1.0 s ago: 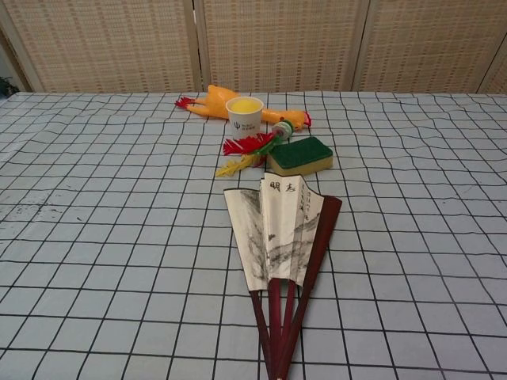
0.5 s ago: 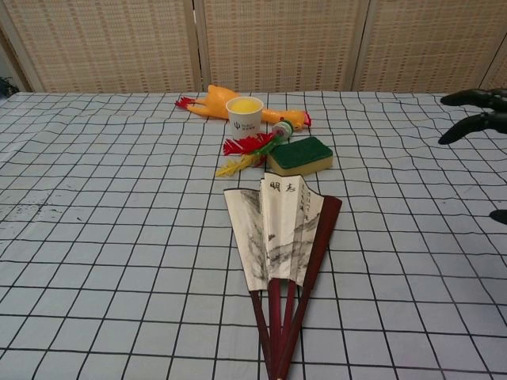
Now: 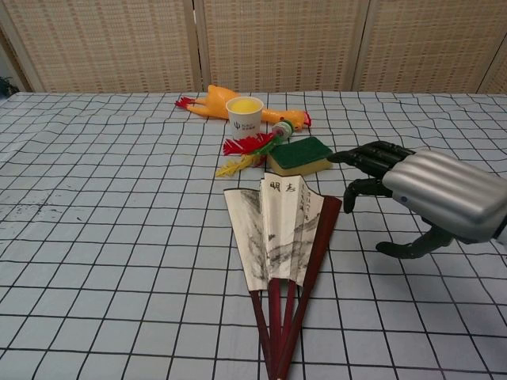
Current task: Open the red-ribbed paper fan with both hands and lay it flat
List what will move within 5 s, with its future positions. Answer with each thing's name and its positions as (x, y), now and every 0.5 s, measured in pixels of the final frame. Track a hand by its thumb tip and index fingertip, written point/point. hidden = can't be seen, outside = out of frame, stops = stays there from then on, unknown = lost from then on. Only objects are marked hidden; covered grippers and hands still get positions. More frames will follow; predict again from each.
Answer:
red-ribbed paper folding fan: (280, 252) (280, 252) (273, 249) (245, 233) (153, 139) (101, 102) (80, 95) (74, 98) (68, 105) (73, 97) (115, 78)
left robot hand: outside outside outside outside outside (37, 181)/(40, 157) (52, 161)/(52, 141) (80, 149)/(76, 136) (85, 136)/(66, 126) (65, 127)/(57, 120) (50, 123)/(44, 113)
right robot hand: (377, 247)/(348, 211) (338, 262)/(311, 231) (314, 252)/(296, 234) (283, 207)/(270, 202) (230, 119)/(225, 111) (177, 96)/(178, 85) (144, 88)/(147, 76) (134, 92)/(138, 80) (126, 99)/(131, 85) (133, 89)/(137, 78) (201, 49)/(201, 35)

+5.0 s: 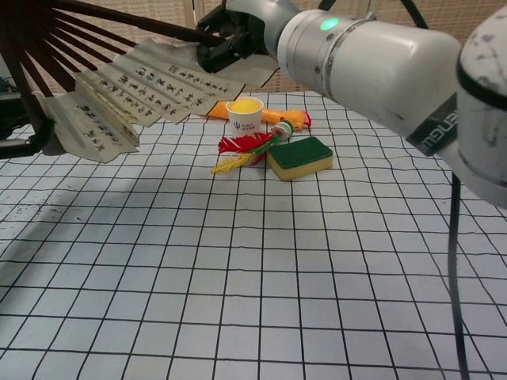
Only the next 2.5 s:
red-ribbed paper folding fan: (115, 78) (151, 70) (171, 57) (187, 112) (209, 174) (218, 199)
left robot hand: (50, 123)/(44, 113) (11, 107)/(5, 97) outside (0, 151)/(8, 116) (0, 176)/(10, 129) outside
right robot hand: (201, 49)/(201, 35) (267, 30)/(258, 17) (316, 36)/(308, 24) (356, 98)/(343, 80) (387, 195)/(362, 129) outside

